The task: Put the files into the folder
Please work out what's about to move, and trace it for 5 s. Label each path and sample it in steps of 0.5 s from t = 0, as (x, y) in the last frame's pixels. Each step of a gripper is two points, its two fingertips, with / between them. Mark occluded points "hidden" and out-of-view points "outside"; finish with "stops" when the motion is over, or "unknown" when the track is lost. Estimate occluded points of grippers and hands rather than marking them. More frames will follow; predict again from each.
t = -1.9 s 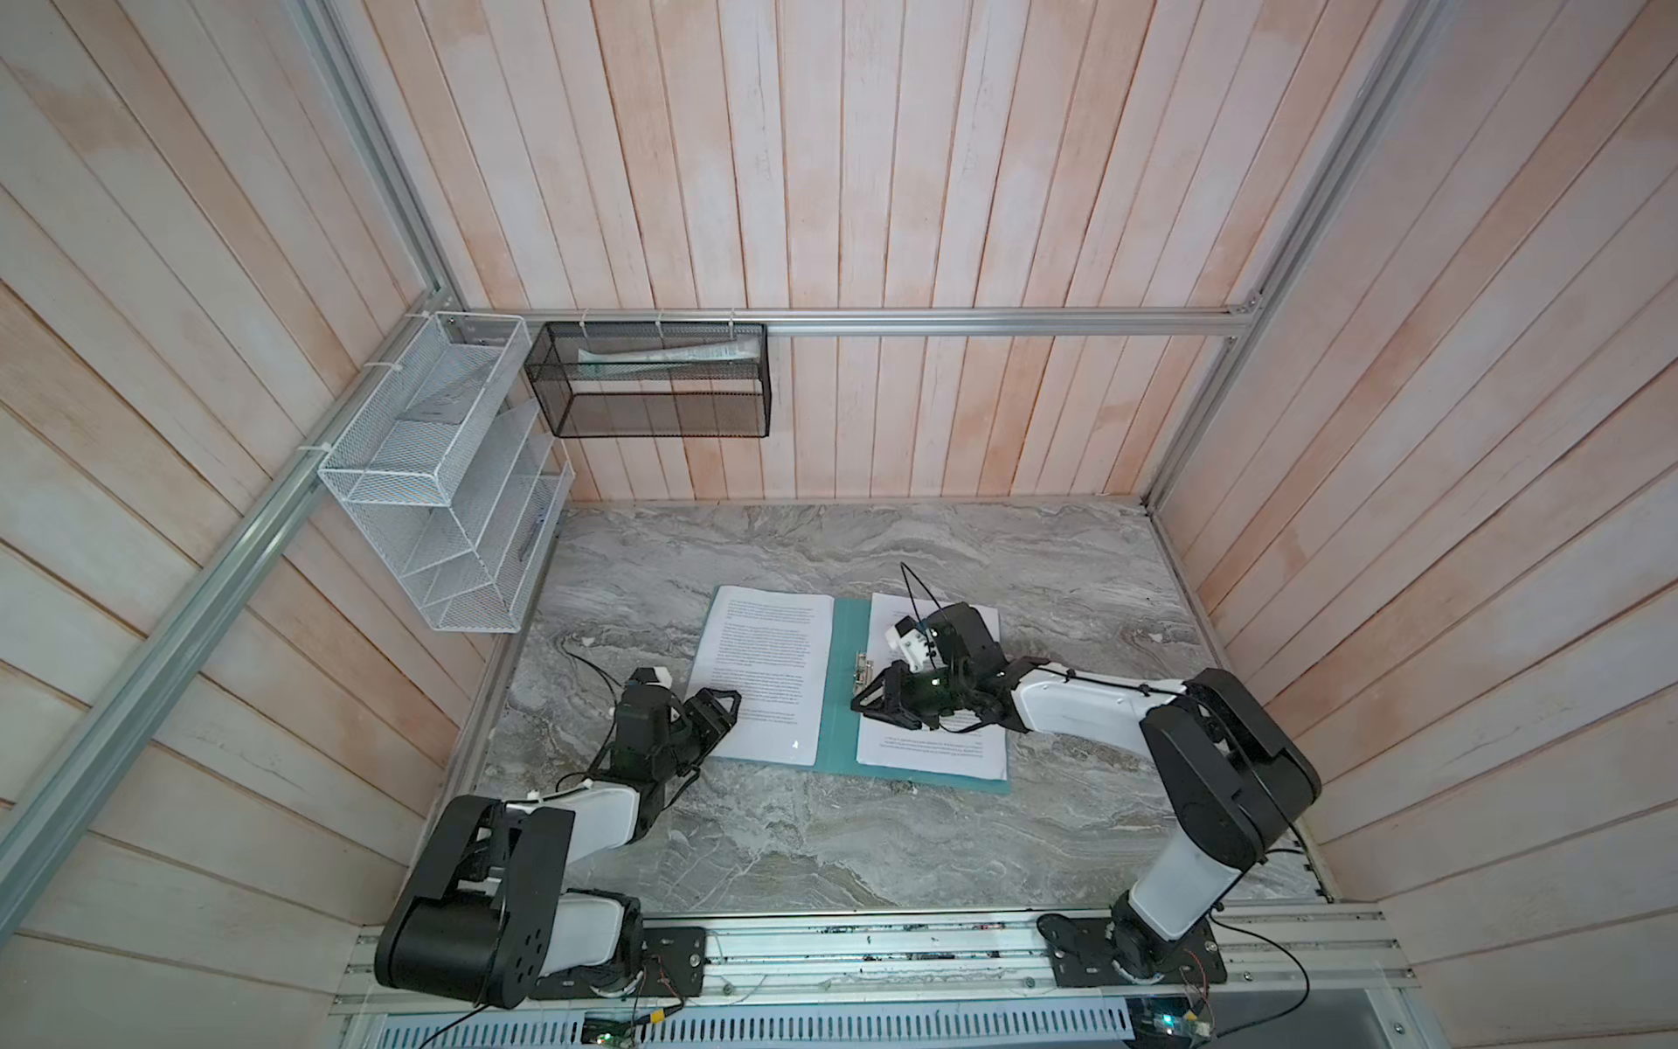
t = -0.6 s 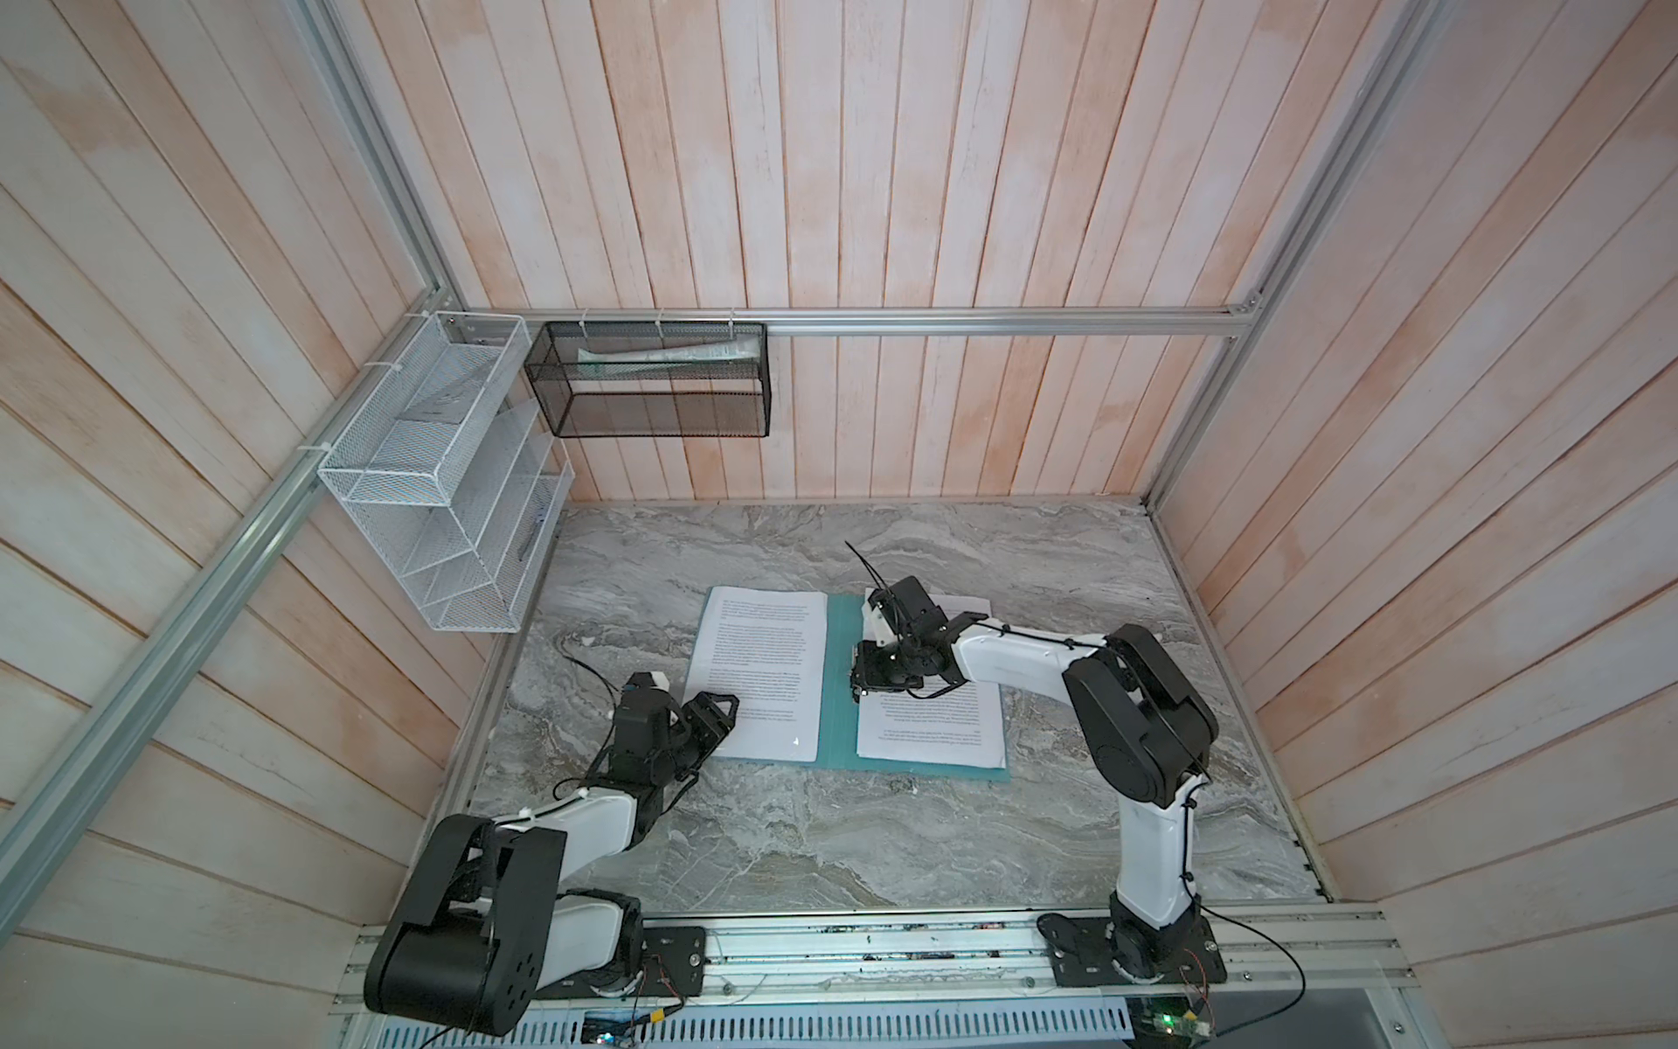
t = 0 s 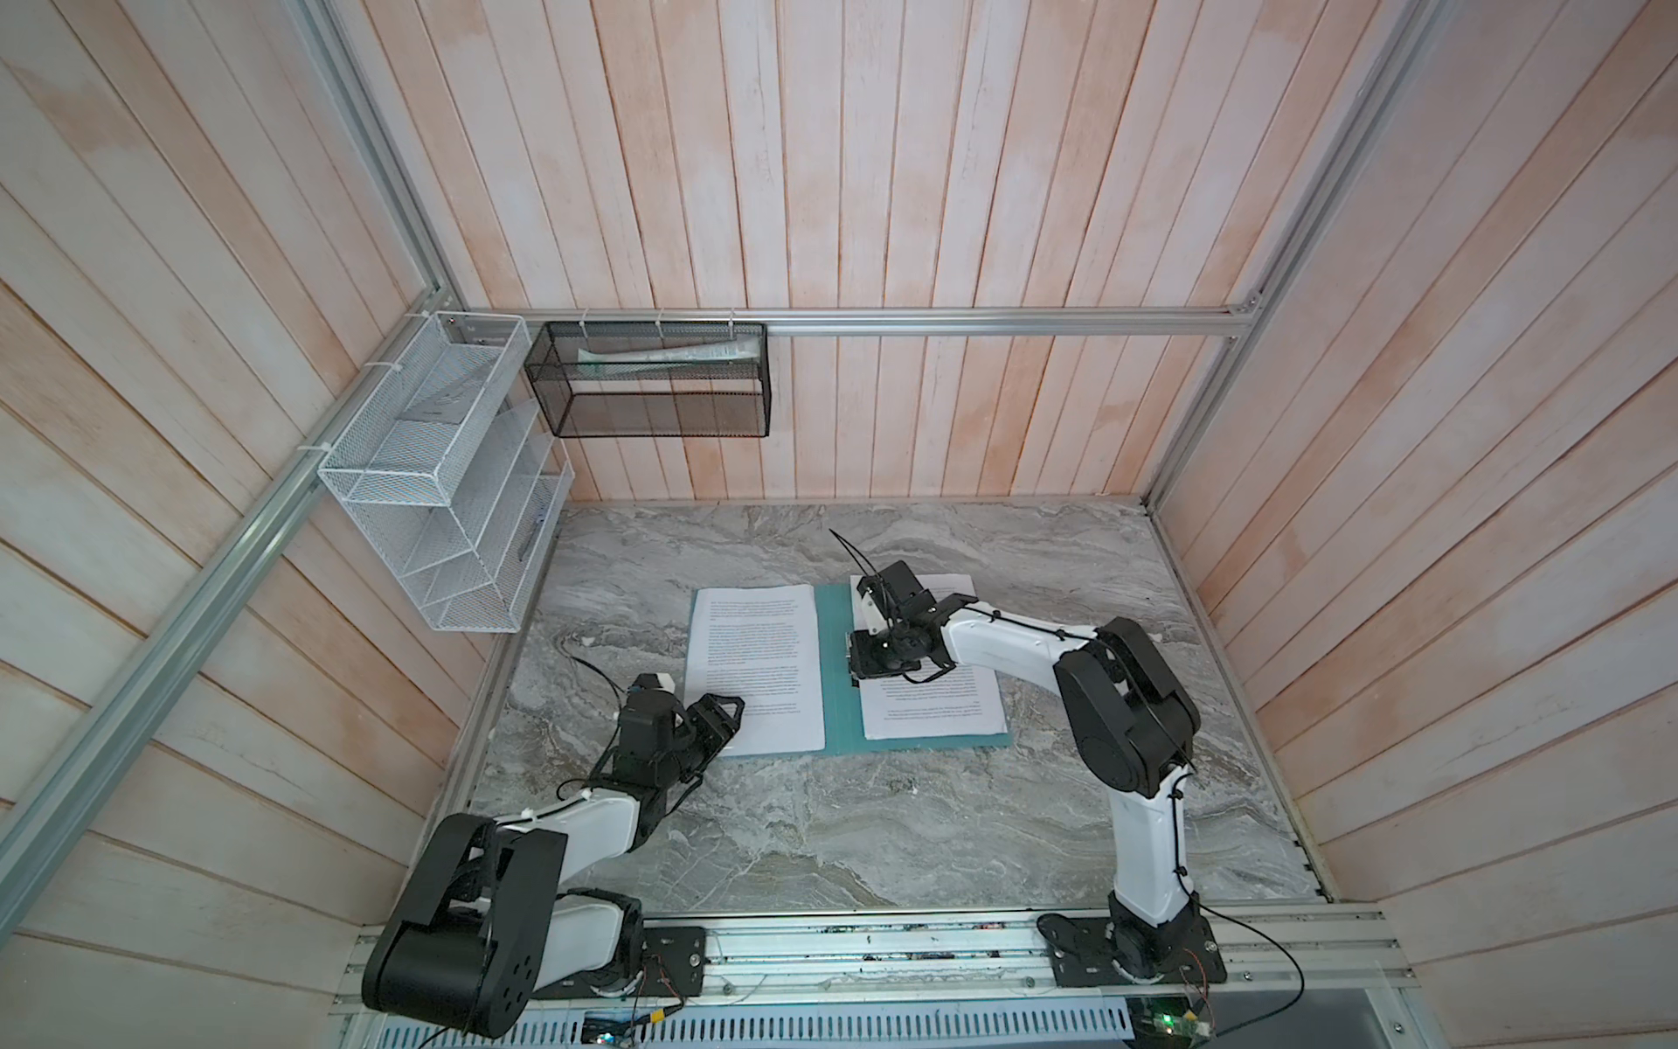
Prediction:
robot's left gripper: (719, 729)/(742, 702) (727, 700)/(751, 676) (740, 692)/(765, 671) stops

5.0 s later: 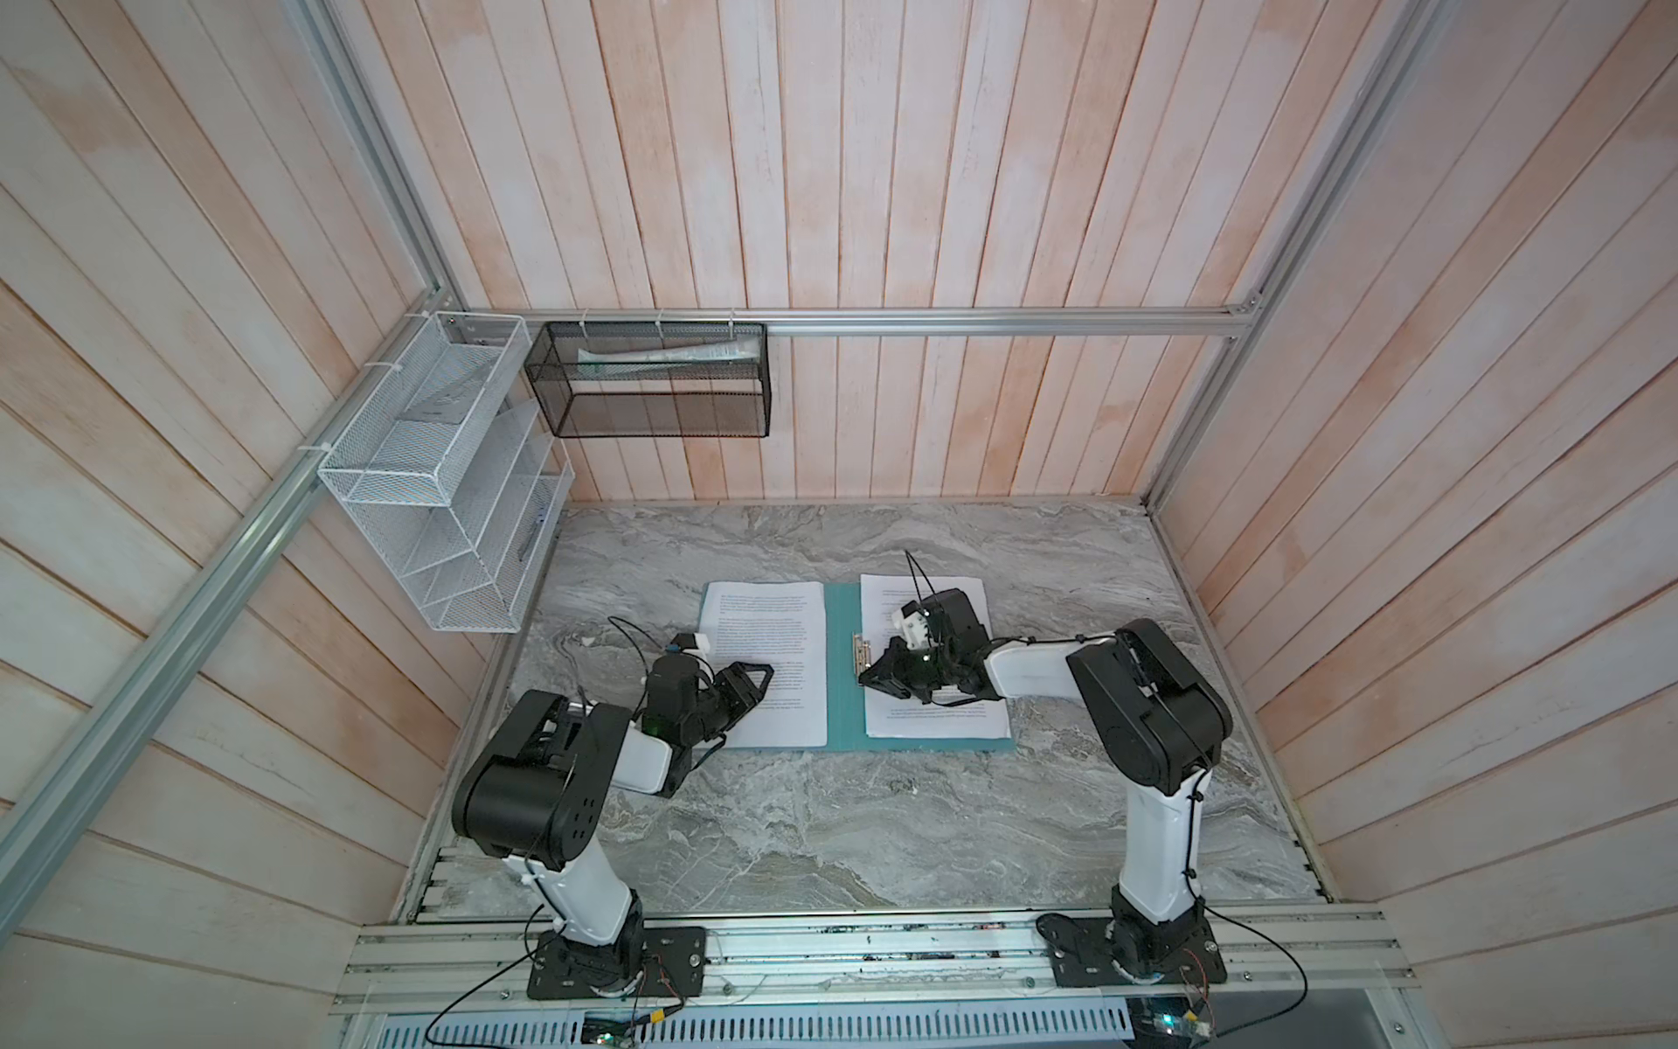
teal folder with papers: (855, 666) (839, 657) (822, 652) (822, 666) (842, 664) stops
robot's left gripper: (752, 687)/(770, 670) (751, 684)/(768, 667) (757, 680)/(773, 665) (758, 683)/(774, 666) (741, 659)/(770, 635) (674, 644)/(713, 617) (676, 672)/(718, 649) (692, 671)/(726, 652) (696, 672)/(714, 656) (679, 648)/(704, 628) (672, 675)/(706, 651)
robot's right gripper: (864, 681)/(864, 681) (846, 673)/(846, 673) (835, 671)/(835, 671) (826, 671)/(826, 671) (851, 674)/(853, 675) (902, 595)/(936, 607) (991, 617)/(1033, 633) (986, 631)/(1021, 648) (972, 631)/(997, 646) (969, 634)/(992, 649) (995, 642)/(1025, 657)

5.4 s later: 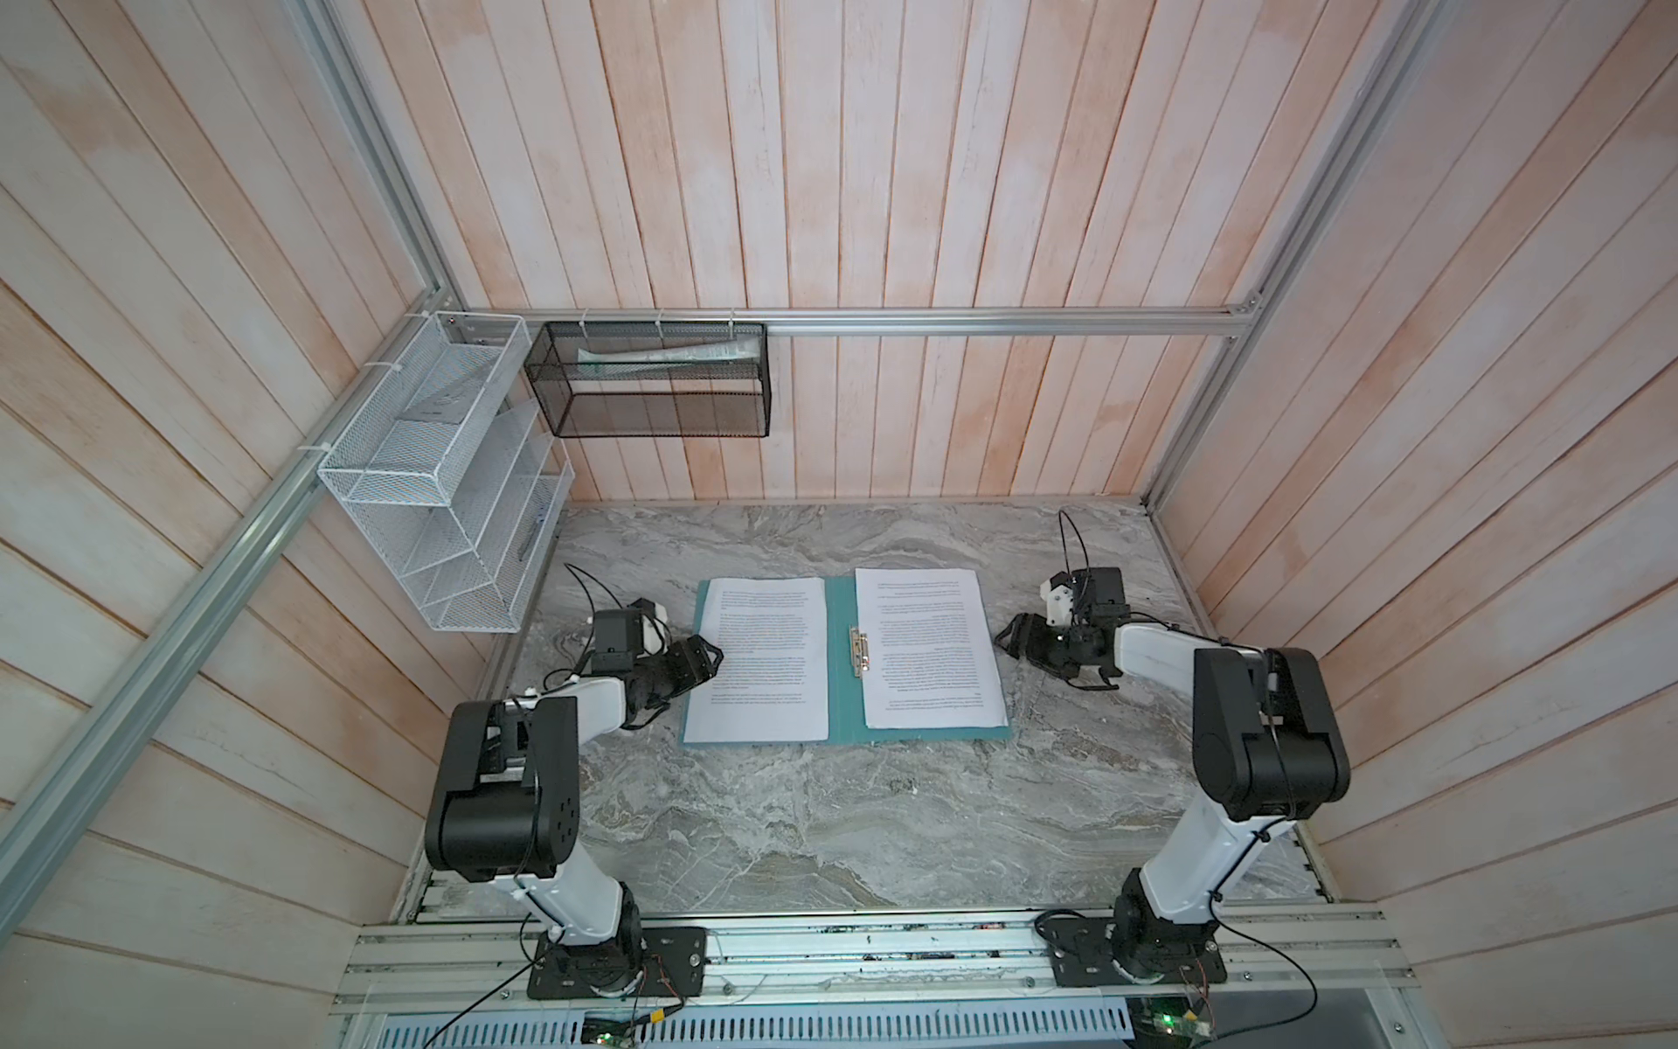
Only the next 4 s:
teal folder with papers: (844, 658) (855, 658) (847, 656) (878, 661) stops
robot's left gripper: (687, 675)/(722, 655) (697, 673)/(719, 654) (727, 645)/(744, 630) (796, 600)/(819, 592) (910, 620)/(936, 612) (918, 606)/(957, 604) (790, 656)/(848, 665) (621, 637)/(689, 623) (598, 650)/(663, 636)
robot's right gripper: (997, 643)/(1027, 657) (977, 634)/(998, 645) (965, 646)/(982, 657) (954, 654)/(972, 666) (954, 652)/(970, 665) (992, 644)/(1016, 660) (955, 645)/(1007, 646) (962, 652)/(1022, 645) (1057, 616)/(1123, 628)

